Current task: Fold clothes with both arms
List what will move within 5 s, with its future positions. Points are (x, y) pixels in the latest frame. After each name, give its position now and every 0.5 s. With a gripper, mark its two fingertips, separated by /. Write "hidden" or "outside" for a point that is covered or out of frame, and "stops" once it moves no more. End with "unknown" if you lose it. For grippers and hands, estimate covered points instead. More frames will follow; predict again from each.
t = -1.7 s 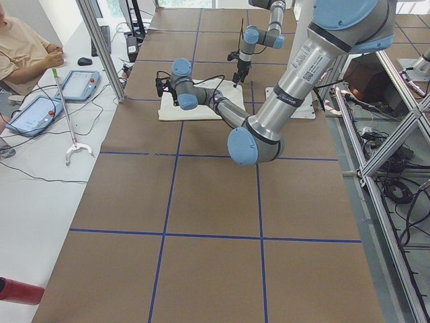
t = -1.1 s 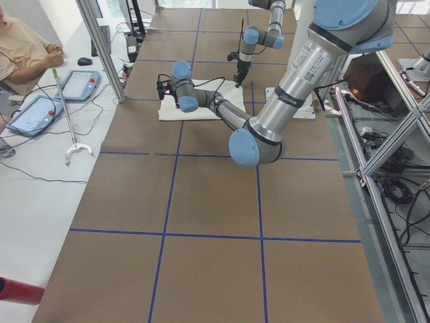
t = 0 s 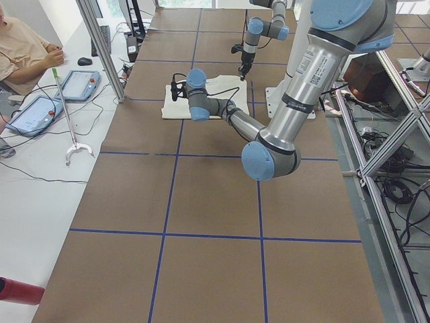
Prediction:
cream T-shirt: (206, 98) (207, 97) (207, 97) (208, 97) (208, 97) (209, 97) (214, 96) (211, 96) (205, 97) (200, 98) (196, 98)
robot's left gripper: (191, 109)/(190, 93) (226, 113)/(222, 98) (243, 118)/(238, 107) (248, 117)/(243, 110) (250, 117)/(247, 112) (250, 115)/(250, 115) (256, 99)/(256, 99) (239, 92)/(239, 92) (215, 96)/(215, 95) (203, 102)/(203, 102) (190, 105)/(190, 105)
robot's right gripper: (242, 81)/(242, 81) (245, 80)/(245, 80) (245, 80)/(245, 80) (245, 80)/(245, 80) (245, 80)/(245, 80) (245, 80)/(245, 80) (248, 72)/(248, 72) (230, 64)/(230, 64) (206, 68)/(206, 68) (193, 76)/(193, 76) (187, 81)/(187, 81)

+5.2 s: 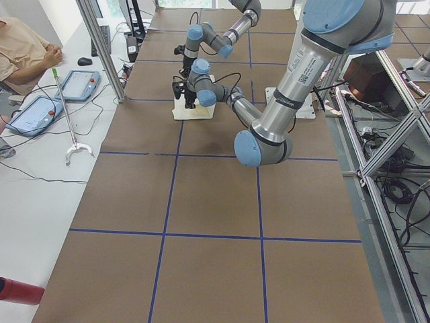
robot's left gripper: (186, 107)/(186, 107) (179, 111)/(179, 111) (171, 112)/(170, 106) (179, 115)/(179, 114) (194, 115)/(194, 115) (204, 113)/(204, 113) (211, 115)/(211, 115) (217, 113)/(217, 113) (215, 106)/(215, 106) (208, 109)/(208, 109) (207, 114)/(207, 114)

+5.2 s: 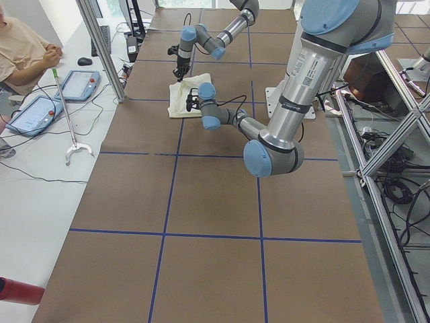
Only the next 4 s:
robot's left gripper: (206, 116)/(206, 116) (195, 118)/(195, 118) (181, 138)/(181, 138) (156, 175)/(157, 173) (154, 193)/(161, 180) (166, 204)/(175, 182) (175, 209)/(184, 187) (174, 203)/(183, 182) (175, 204)/(184, 182)
robot's right gripper: (179, 81)/(180, 81) (174, 69)/(181, 65) (180, 42)/(186, 38) (187, 19)/(190, 15) (194, 8)/(196, 3) (200, 7)/(201, 2) stops

